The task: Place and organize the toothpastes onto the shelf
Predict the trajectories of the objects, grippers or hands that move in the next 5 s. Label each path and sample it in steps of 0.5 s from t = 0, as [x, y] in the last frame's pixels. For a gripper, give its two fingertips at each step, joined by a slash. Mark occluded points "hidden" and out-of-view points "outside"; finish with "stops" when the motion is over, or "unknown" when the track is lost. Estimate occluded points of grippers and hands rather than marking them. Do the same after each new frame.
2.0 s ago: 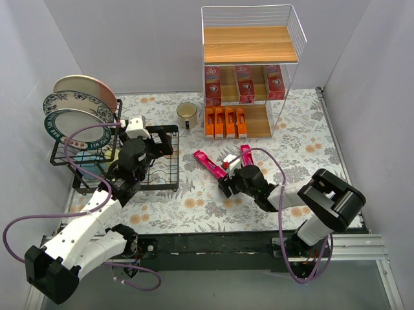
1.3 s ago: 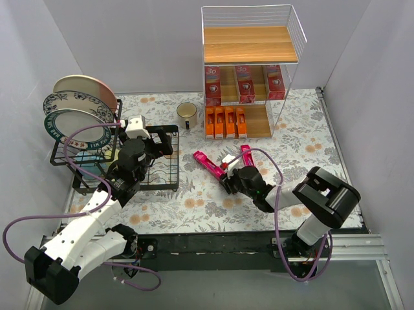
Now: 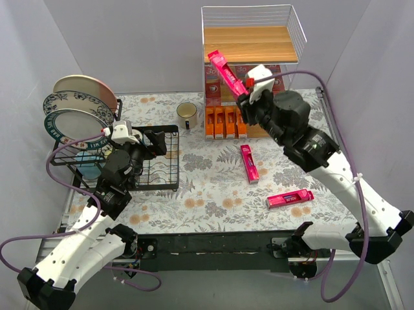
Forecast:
pink toothpaste box: [228, 76] [264, 35] [270, 36] [277, 38] [284, 39] stops
pink toothpaste box: [249, 163] [249, 163] [249, 163] [249, 163] [249, 163] [249, 163] [249, 163] [249, 163] [246, 163] [243, 163] [238, 148]
robot's right gripper: [237, 101]/[247, 95] [267, 61]/[277, 58] [276, 53]/[287, 50] [278, 49]/[289, 47] [282, 49]/[296, 47] [278, 58]/[303, 52] [262, 130]/[283, 126] [244, 182]/[262, 175] [246, 180]/[259, 175] [246, 180]/[254, 177] [241, 167]/[249, 164]

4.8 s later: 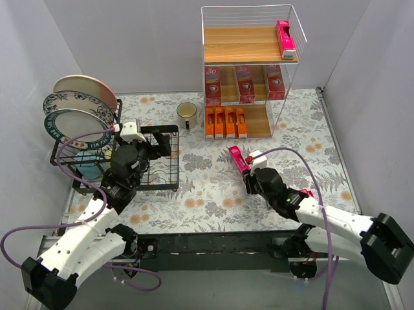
pink toothpaste box: [241, 163] [238, 114] [243, 60] [250, 30] [250, 40] stops
pink toothpaste box: [290, 198] [290, 198] [290, 198] [290, 198] [290, 198] [290, 198] [290, 198] [290, 198] [290, 198] [290, 198] [281, 192]
robot's right gripper: [244, 178]/[251, 175] [239, 129]/[248, 125] [246, 80]/[256, 76] [251, 54]/[262, 50] [251, 49]/[263, 46] [251, 45]/[261, 44] [244, 45]/[261, 43] [257, 64]/[283, 61] [280, 153]/[302, 158] [282, 190]/[301, 203] [276, 187]/[286, 194]

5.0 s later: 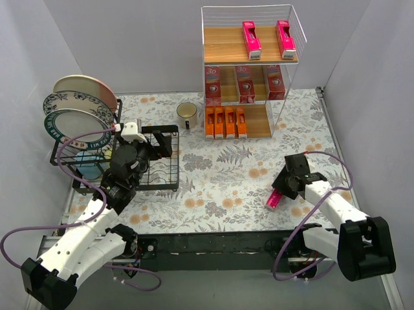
pink toothpaste box: [280, 191] [232, 175] [223, 171] [223, 171] [224, 172] [224, 137] [225, 63] [222, 36] [217, 44] [213, 42] [212, 41]
robot's right gripper: [274, 187]/[284, 193] [226, 175]/[235, 173] [226, 193]/[239, 182] [229, 193]/[240, 184] [230, 189]/[237, 184] [229, 160]/[236, 155] [230, 86]/[242, 82] [220, 63]/[230, 60] [211, 54]/[226, 50] [207, 48]/[219, 46] [205, 46]/[219, 44]

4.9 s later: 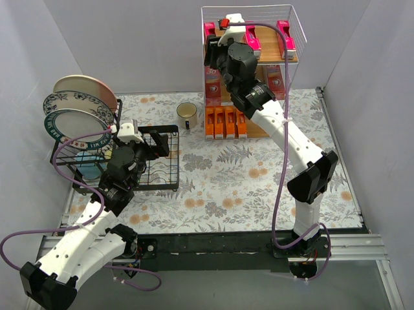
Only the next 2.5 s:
robot's left gripper: [142, 136]/[166, 134] [142, 136]/[166, 134] [141, 136]/[165, 134] [116, 130]/[142, 126] [71, 137]/[100, 130] [54, 141]/[83, 132]
robot's right gripper: [206, 45]/[219, 43] [205, 51]/[219, 49] [218, 56]/[241, 51] [287, 104]/[319, 104] [314, 129]/[346, 133] [321, 131]/[354, 136]

